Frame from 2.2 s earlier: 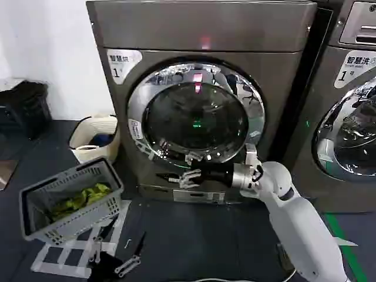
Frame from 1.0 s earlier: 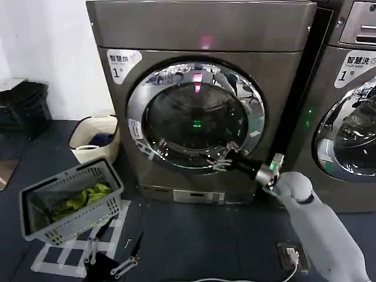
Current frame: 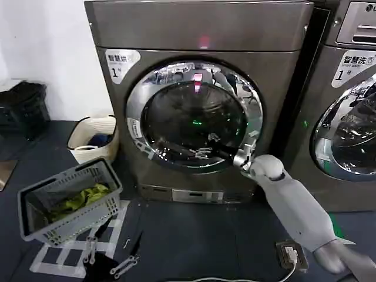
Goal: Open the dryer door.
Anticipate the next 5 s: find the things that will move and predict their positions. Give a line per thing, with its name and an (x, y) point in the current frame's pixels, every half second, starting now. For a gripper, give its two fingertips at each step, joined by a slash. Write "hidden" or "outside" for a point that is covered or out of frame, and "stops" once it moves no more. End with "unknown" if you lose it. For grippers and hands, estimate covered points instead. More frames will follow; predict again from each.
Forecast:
left gripper: (112, 217)/(142, 231) (112, 216)/(142, 230) (112, 215)/(142, 229) (112, 214)/(142, 228) (113, 214)/(143, 228) (113, 214)/(143, 228) (113, 214)/(143, 228) (112, 214)/(142, 229) (111, 214)/(142, 228) (109, 213)/(139, 227) (93, 206)/(122, 220)
right gripper: (181, 147)/(197, 133) (174, 148)/(189, 133) (164, 147)/(181, 132) (154, 145)/(170, 130) (144, 143)/(160, 128) (139, 142)/(154, 129) (134, 141)/(148, 129) (132, 142)/(145, 129) (128, 146)/(142, 131) (125, 153)/(138, 136) (127, 167)/(138, 147)

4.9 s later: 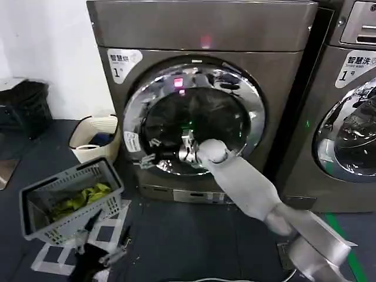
round chrome and glass dryer door: (194, 120) (193, 126) (194, 136) (197, 146) (201, 153) (210, 160) (246, 180) (289, 188) (311, 188) (322, 181) (330, 172)
left gripper: (101, 210)/(130, 225) (78, 184)/(106, 197) (79, 162)/(104, 177) (94, 149)/(116, 166) (125, 143)/(145, 163) (156, 150)/(171, 180) (186, 155)/(203, 182) (214, 157)/(231, 186) (241, 155)/(259, 187) (259, 155)/(275, 187) (272, 156)/(287, 185)
right gripper: (126, 164)/(137, 144) (135, 177)/(144, 154) (151, 194)/(151, 168) (169, 213)/(159, 184) (191, 221)/(174, 193) (228, 211)/(219, 182) (296, 220)/(292, 187) (365, 241)/(361, 206) outside outside outside

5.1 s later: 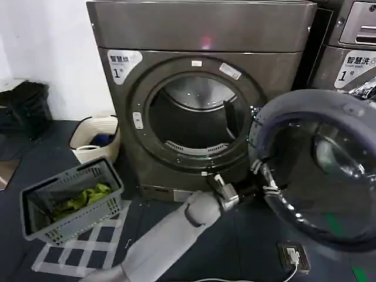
round chrome and glass dryer door: (331, 170) (334, 160) stops
left gripper: (275, 156)/(289, 185) (280, 157)/(297, 186) (234, 167)/(254, 192) (149, 165)/(170, 177) (91, 166)/(116, 172) (70, 157)/(96, 158) (48, 157)/(74, 150) (30, 172)/(56, 162) (28, 186)/(53, 175) (31, 194)/(55, 183) (33, 201)/(57, 190)

